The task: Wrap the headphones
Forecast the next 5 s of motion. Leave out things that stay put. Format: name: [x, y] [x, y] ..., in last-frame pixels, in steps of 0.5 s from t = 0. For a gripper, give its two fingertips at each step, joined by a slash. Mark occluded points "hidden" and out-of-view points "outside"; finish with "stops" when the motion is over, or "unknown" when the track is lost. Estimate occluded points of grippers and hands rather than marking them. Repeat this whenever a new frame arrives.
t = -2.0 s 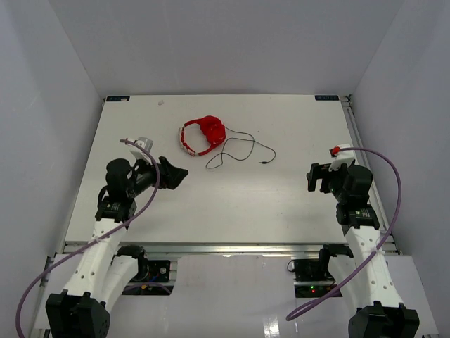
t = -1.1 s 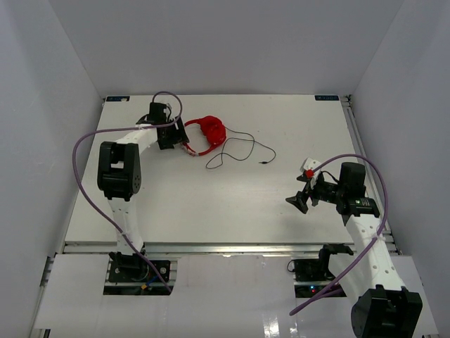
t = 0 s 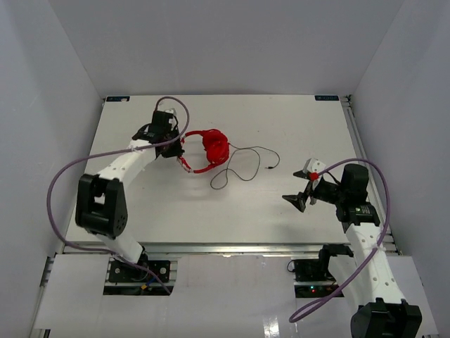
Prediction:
red wired headphones: [207, 150] [207, 134] [205, 113] [202, 92] [200, 77] [220, 96] [245, 152] [247, 158] [234, 146] [228, 138] [247, 142]
robot's left gripper: [181, 152]/[181, 152] [179, 135]/[179, 135] [184, 125]/[184, 125] [179, 100]/[179, 100] [177, 89]/[177, 89] [186, 90]/[186, 90] [220, 159]/[220, 159] [221, 164]/[221, 164] [205, 137]/[205, 137] [175, 117]/[175, 117] [212, 123]/[212, 123]
robot's right gripper: [282, 195]/[293, 174] [251, 159]/[256, 135] [235, 165]/[239, 142] [229, 180]/[230, 161] [231, 190]/[231, 184] [240, 171]/[240, 170] [280, 146]/[280, 146] [280, 145]/[281, 144] [289, 142]/[289, 141] [299, 131]/[299, 130] [281, 138]/[281, 137]

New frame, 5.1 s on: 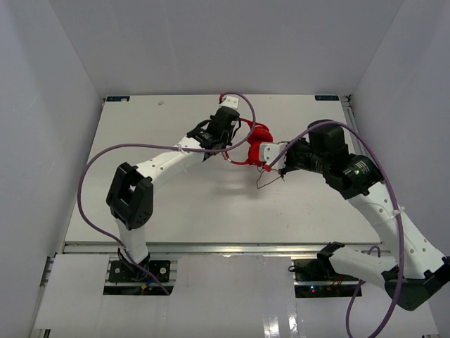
red wired headphones: [252, 143] [264, 156] [262, 168] [264, 169] [271, 166] [277, 140] [271, 102] [256, 79] [221, 58] [239, 104] [257, 142]
robot's left gripper: [222, 134]/[222, 134] [237, 144]/[237, 144] [232, 155]/[232, 155] [229, 155]/[229, 155] [245, 146]/[245, 146] [252, 124]/[252, 124] [232, 88]/[232, 88] [214, 74]/[214, 74] [184, 66]/[184, 66] [212, 101]/[212, 101] [233, 146]/[233, 146]
robot's right gripper: [274, 149]/[274, 148] [275, 140]/[275, 140] [291, 129]/[292, 128] [280, 134]/[281, 133] [264, 145]/[266, 141] [260, 154]/[260, 148] [258, 165]/[258, 159] [257, 168]/[257, 161] [256, 175]/[257, 173] [262, 169]/[262, 168] [275, 181]/[275, 181]

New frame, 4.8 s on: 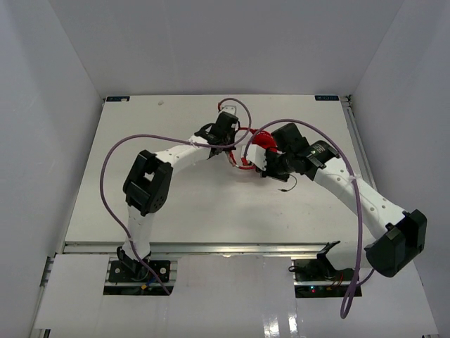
red wired headphones: [256, 149] [260, 141] [269, 158] [277, 179] [284, 190] [288, 191] [288, 181] [285, 162] [287, 148] [284, 135] [269, 122]
robot's left gripper: [229, 143]/[229, 143] [227, 124]/[227, 124] [254, 138]/[254, 138] [258, 175]/[258, 175] [260, 181]/[260, 181] [269, 180]/[269, 180] [268, 165]/[268, 165] [258, 147]/[258, 147] [257, 138]/[257, 138] [253, 127]/[253, 127] [236, 115]/[236, 115]
robot's right gripper: [268, 175]/[268, 174] [280, 189]/[280, 189] [272, 179]/[272, 178] [289, 160]/[289, 160] [301, 147]/[301, 147] [305, 151]/[305, 150] [293, 162]/[293, 162] [278, 161]/[278, 161] [274, 163]/[274, 162] [273, 166]/[273, 165] [274, 169]/[274, 167]

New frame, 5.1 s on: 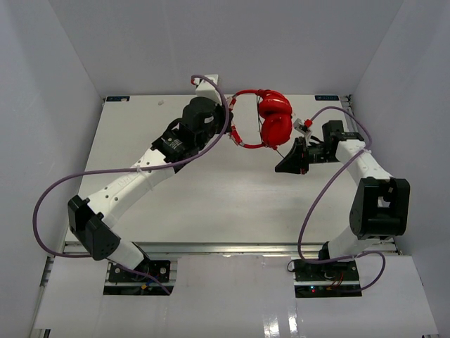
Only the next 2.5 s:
red wired headphones: [266, 119] [258, 124] [258, 150] [253, 169] stops
robot's left gripper: [231, 114]/[231, 114] [226, 125]/[226, 125] [228, 153]/[228, 153] [226, 169]/[226, 169] [215, 168]/[234, 169] [203, 158]/[224, 165]
robot's right gripper: [275, 169]/[275, 168] [270, 179]/[270, 178] [273, 180]/[273, 179] [264, 190]/[265, 189] [265, 191]/[272, 174] [286, 176]/[303, 160]

